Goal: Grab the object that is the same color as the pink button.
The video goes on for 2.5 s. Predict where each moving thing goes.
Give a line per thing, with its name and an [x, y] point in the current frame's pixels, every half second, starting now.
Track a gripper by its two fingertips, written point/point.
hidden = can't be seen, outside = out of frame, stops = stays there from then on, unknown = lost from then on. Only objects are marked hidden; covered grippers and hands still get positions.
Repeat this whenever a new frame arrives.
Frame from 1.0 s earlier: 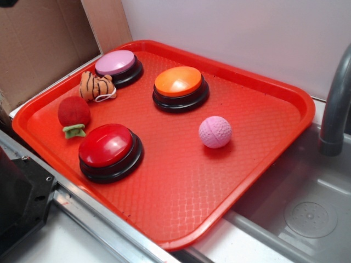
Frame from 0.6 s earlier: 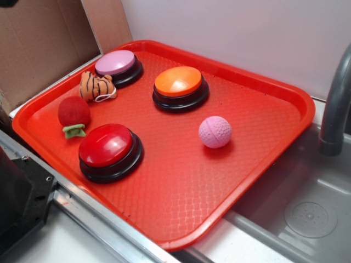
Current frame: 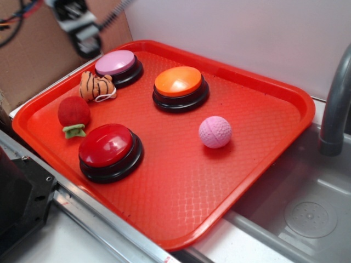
pink dimpled ball: [215, 132] [216, 132] [220, 134] [224, 138] [217, 129] [171, 75]
robot's right gripper: [86, 32]/[102, 52] [167, 81]/[180, 107] [198, 113]/[211, 143] [217, 126]/[232, 157] [208, 121]/[220, 140] [152, 67]/[165, 77]

